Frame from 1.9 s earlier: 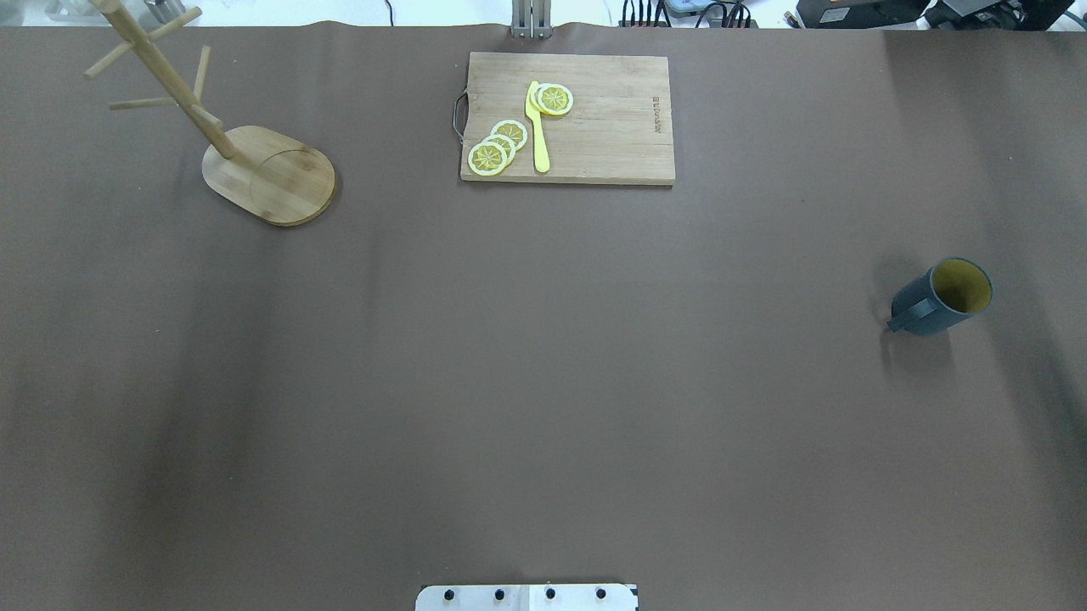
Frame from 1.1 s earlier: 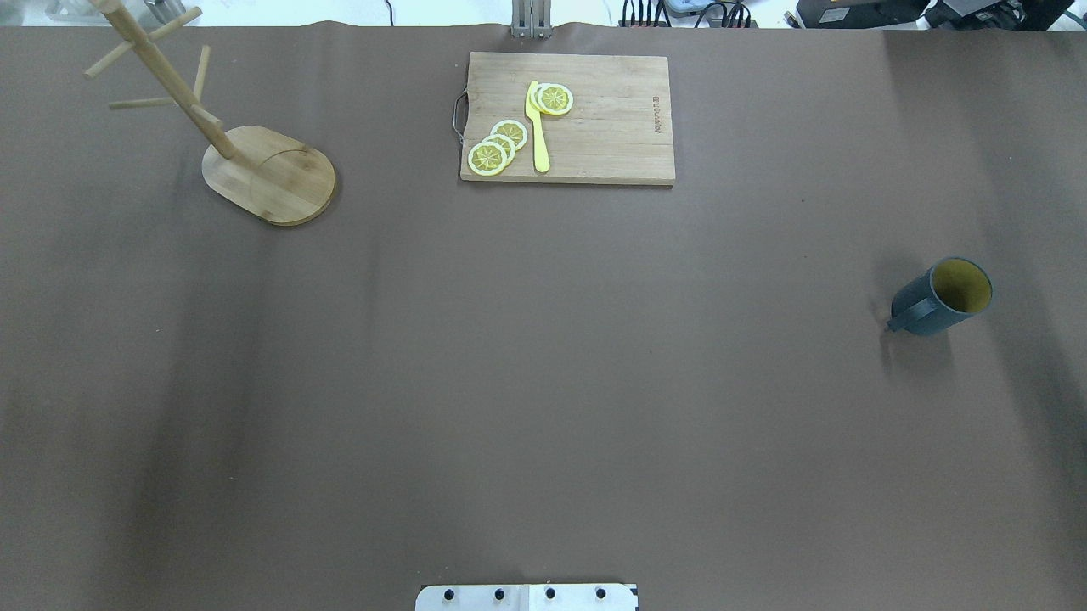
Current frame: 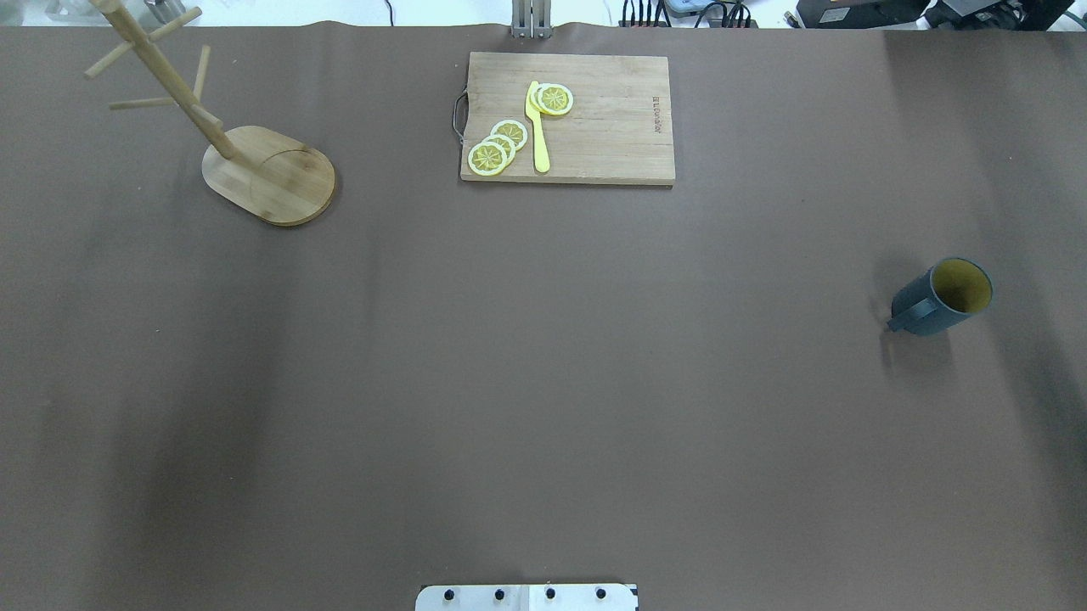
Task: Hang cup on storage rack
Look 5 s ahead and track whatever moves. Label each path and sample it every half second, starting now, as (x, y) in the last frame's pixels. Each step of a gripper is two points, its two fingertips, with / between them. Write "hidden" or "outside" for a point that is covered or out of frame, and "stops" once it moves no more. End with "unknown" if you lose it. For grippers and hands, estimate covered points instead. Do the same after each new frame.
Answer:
dark teal mug: (941, 297) (941, 297) (941, 297) (941, 297) (941, 297) (891, 291) (813, 283) (736, 274) (654, 297) (571, 324) (503, 344)
robot's left gripper: outside outside outside outside outside outside outside outside outside (88, 218)/(120, 257) (267, 252)/(295, 301)
robot's right gripper: outside outside (1065, 230)/outside (967, 247)/(1018, 238) (946, 272)/(992, 261) (948, 282)/(972, 276) (936, 270)/(938, 270) (778, 253)/(780, 252) (608, 291)/(611, 290) (547, 314)/(550, 313) (527, 323)/(530, 321)

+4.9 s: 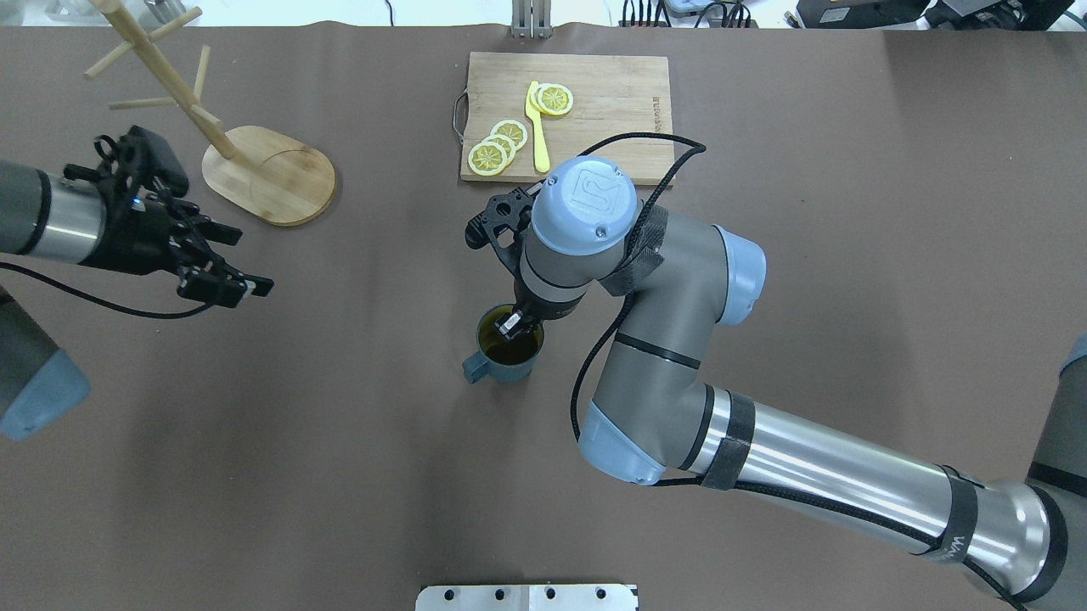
dark teal mug: (504, 345) (499, 342) (496, 341) (496, 341) (496, 341) (494, 330) (493, 317) (450, 212) (358, 93) (303, 33) (288, 11)
robot's left gripper: (238, 240)/(266, 287) (358, 300)/(388, 352) (428, 356)/(460, 410) (439, 353)/(468, 404) (449, 342)/(477, 391) (452, 348)/(471, 379) (460, 351)/(468, 361) (446, 264)/(457, 268) (363, 136)/(370, 126) (325, 57)/(326, 41) (300, 14)/outside
robot's right gripper: (531, 322)/(533, 320) (513, 310)/(537, 294) (647, 239)/(699, 211) (730, 228)/(778, 199) (738, 229)/(786, 199) (739, 229)/(787, 199) (772, 222)/(822, 194) (964, 235)/(1018, 211) (1077, 244)/outside outside outside

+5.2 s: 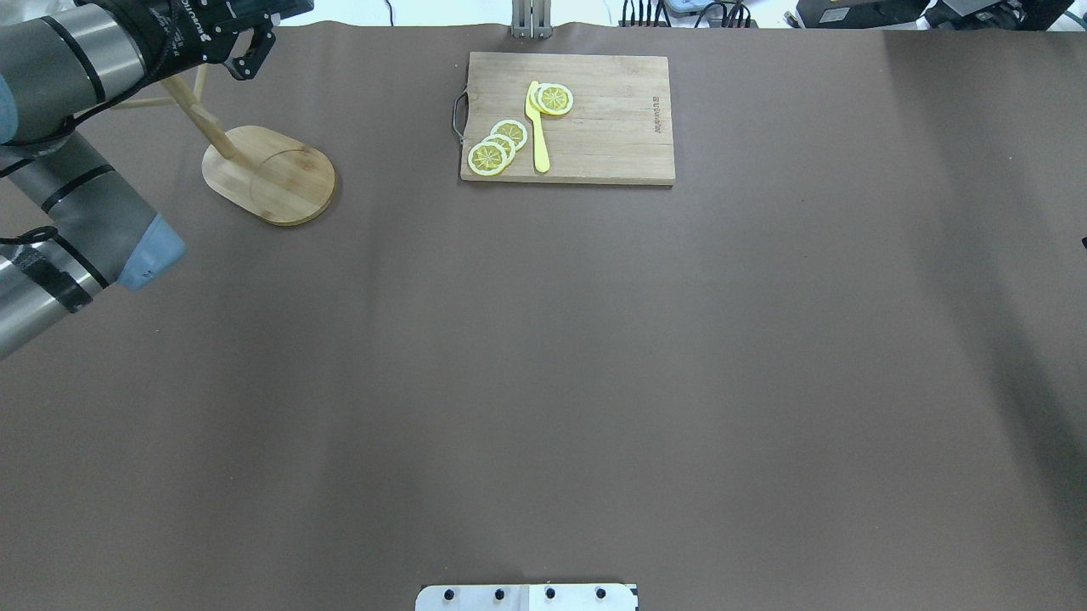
dark teal mug: (284, 3) (264, 4) (232, 16) (222, 21) (227, 30) (219, 31) (192, 22) (189, 24) (197, 40) stops
robot's left gripper: (292, 2)/outside outside (245, 16)/outside (234, 26)/(223, 9) (243, 40)/(233, 22) (233, 41)/(224, 23) (203, 27)/(194, 9) (202, 31)/(193, 13) (207, 45)/(185, 2) (151, 65)/outside outside
robot's right gripper: outside outside (1085, 246)/outside (1081, 242)/outside (1079, 243)/outside (1077, 243)/outside (1075, 246)/outside (1071, 246)/outside (1064, 244)/outside (1058, 237)/outside (1053, 229)/outside

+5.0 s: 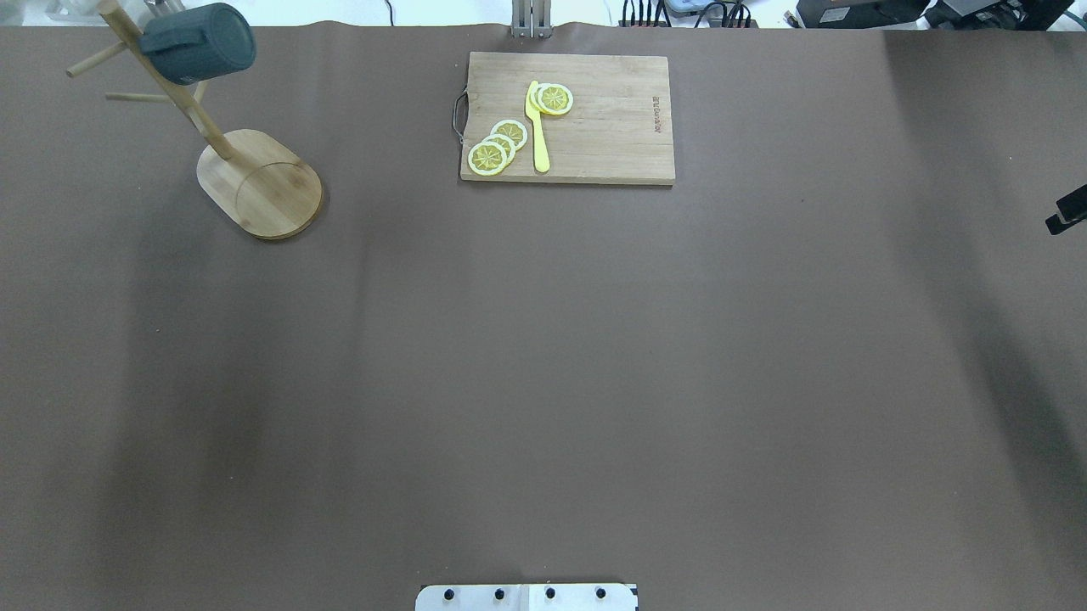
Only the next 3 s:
robot's right gripper: (1053, 229)/outside (1056, 219)/outside (1068, 210)/outside (1075, 216)/outside outside outside outside

